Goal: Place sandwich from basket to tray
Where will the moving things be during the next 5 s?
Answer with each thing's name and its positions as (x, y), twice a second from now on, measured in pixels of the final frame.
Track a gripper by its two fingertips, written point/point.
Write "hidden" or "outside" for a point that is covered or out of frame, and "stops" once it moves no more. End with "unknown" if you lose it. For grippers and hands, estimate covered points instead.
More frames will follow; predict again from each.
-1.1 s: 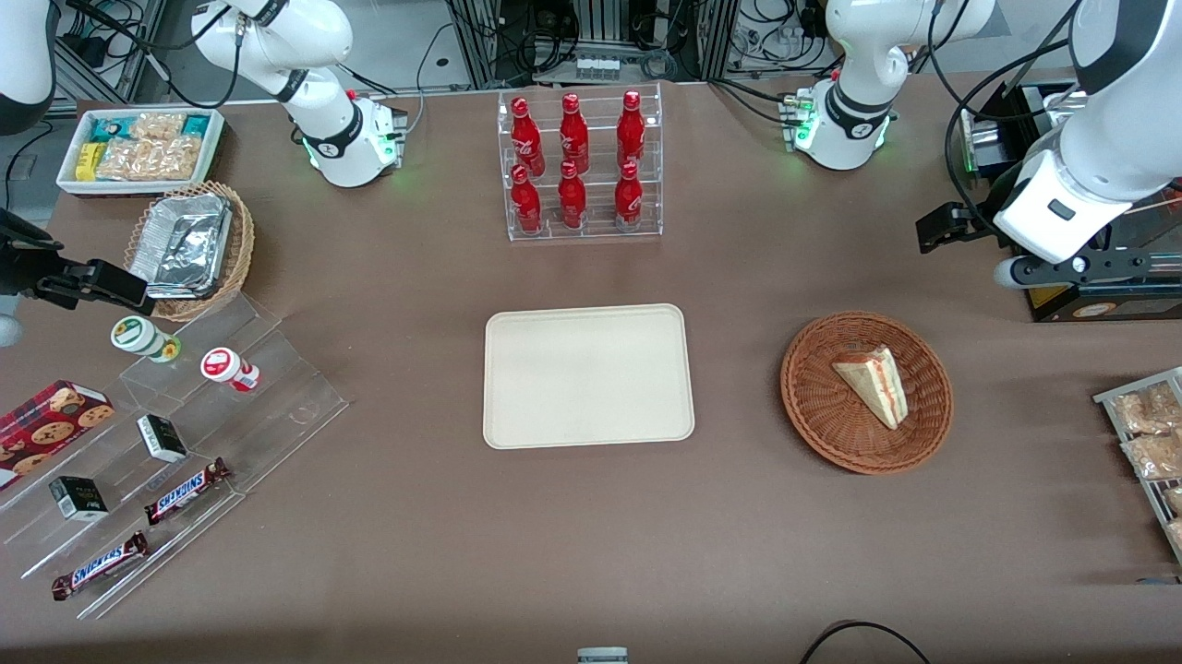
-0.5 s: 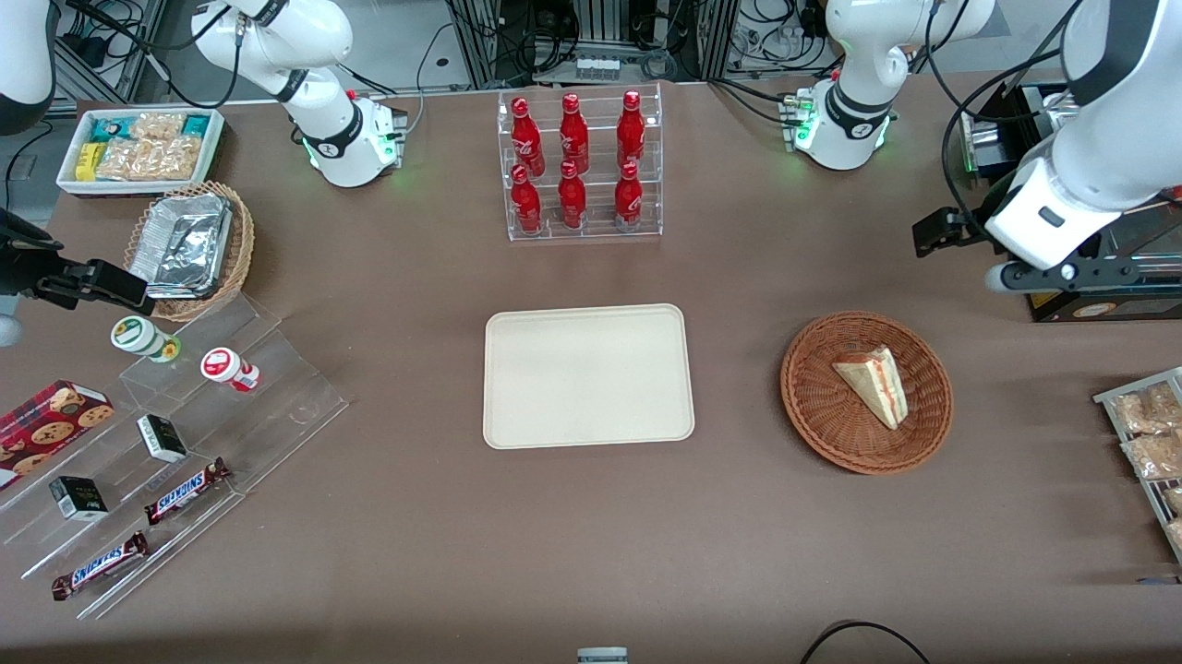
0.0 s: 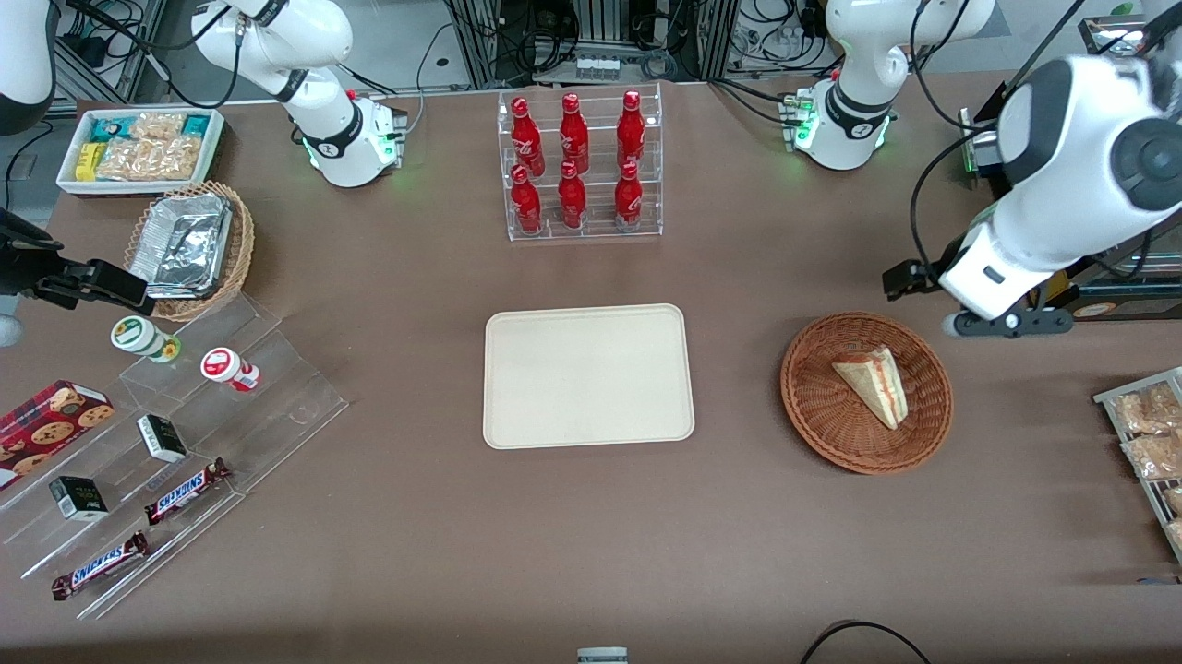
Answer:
wedge sandwich: (874, 384) (874, 384) (874, 384) (874, 384) (874, 384) (874, 384) (874, 384) (875, 384) (853, 380) (796, 371) (710, 367)
gripper: (892, 295)/(955, 293) (871, 334)/(929, 332) (867, 350)/(921, 347) (866, 360)/(916, 349) (867, 377)/(907, 350) (863, 380)/(900, 351) (854, 378)/(890, 351) (864, 373)/(879, 362) (860, 358)/(868, 354) (793, 345)/(802, 343) (701, 331)/(710, 330)

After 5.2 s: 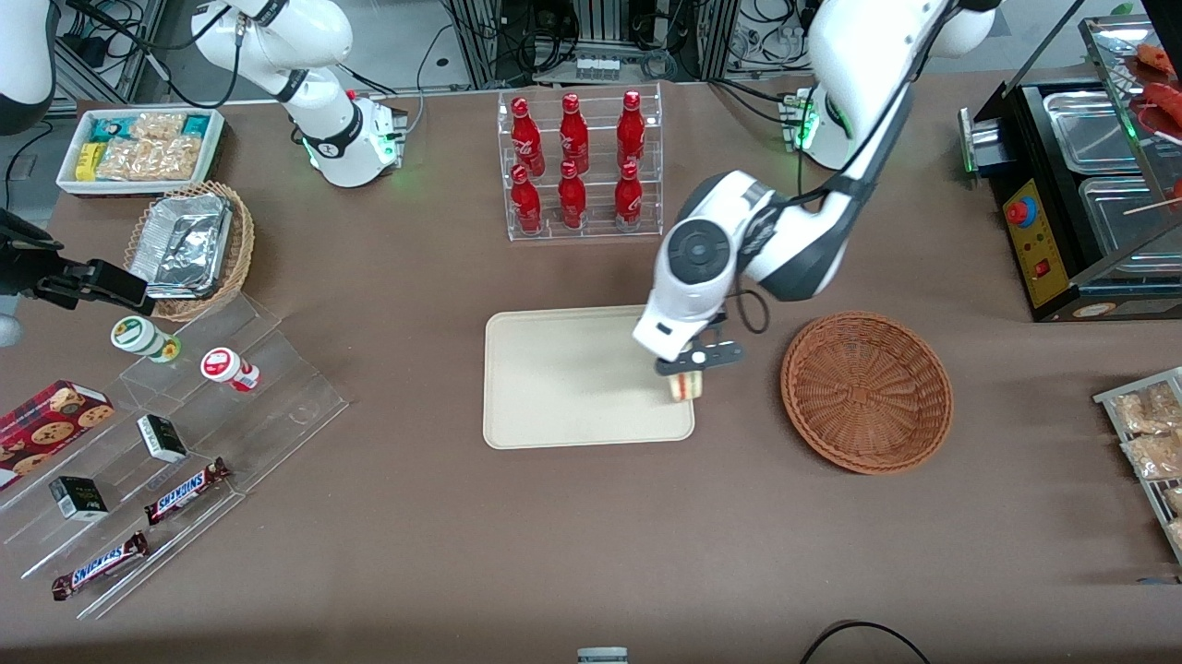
wedge sandwich: (683, 365) (631, 370) (596, 369) stops
gripper: (677, 334)/(685, 332) (620, 341)/(628, 340) (585, 343)/(593, 341) (583, 345)/(591, 343) (579, 348)/(595, 344) (555, 354)/(604, 343) (556, 346)/(610, 336) (620, 354)/(678, 344) (675, 354)/(737, 349) (745, 337)/(810, 339) (828, 288)/(898, 295)

